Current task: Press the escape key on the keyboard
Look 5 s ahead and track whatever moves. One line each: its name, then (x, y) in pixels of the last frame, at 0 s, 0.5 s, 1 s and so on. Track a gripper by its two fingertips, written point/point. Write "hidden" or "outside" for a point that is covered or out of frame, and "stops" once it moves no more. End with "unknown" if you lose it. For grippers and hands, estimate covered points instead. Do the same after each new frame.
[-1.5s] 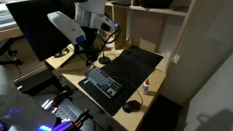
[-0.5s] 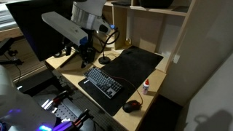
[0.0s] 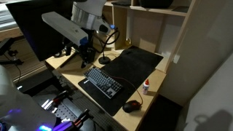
gripper: (84, 67)/(69, 56) (86, 68)/(72, 58) (83, 66)/(72, 61) (80, 60)/(70, 54) (77, 50)/(69, 43) (82, 49)/(75, 42) (86, 52)/(80, 45) (88, 55)/(83, 48) (91, 58)/(86, 51) (92, 58)/(87, 52) (93, 60)/(89, 53)

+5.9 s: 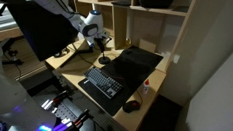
gripper: (103, 52)/(99, 46) (100, 51)/(97, 45) (100, 54)/(96, 49) (95, 57)/(91, 52) (96, 57)/(91, 52) (93, 58)/(87, 53) (92, 57)/(86, 53) (96, 58)/(89, 55) (95, 63)/(87, 59) stops

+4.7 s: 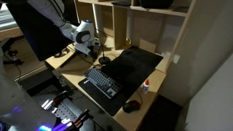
gripper: (94, 61)/(87, 57) (95, 64)/(88, 60) (95, 64)/(88, 60) (95, 64)/(88, 60) (95, 65)/(88, 60) (93, 66)/(87, 62) (93, 66)/(87, 62) (94, 66)/(87, 62) (95, 65)/(89, 61) (93, 66)/(87, 62) (93, 66)/(87, 62)

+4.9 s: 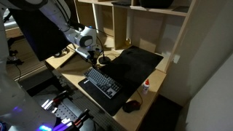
gripper: (93, 66)/(87, 62) (93, 66)/(87, 62) (92, 67)/(86, 62) (94, 65)/(88, 61) (94, 65)/(88, 61) (94, 64)/(89, 59) (95, 65)/(90, 60) (95, 65)/(90, 60) (94, 65)/(90, 60) (94, 65)/(90, 60) (88, 67)/(83, 61)

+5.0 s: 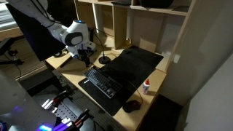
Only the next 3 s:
gripper: (88, 67)/(83, 61) (84, 63)/(79, 57) (82, 64)/(78, 58) (85, 64)/(81, 58) (92, 65)/(88, 59) (92, 65)/(89, 59) (94, 66)/(91, 60)

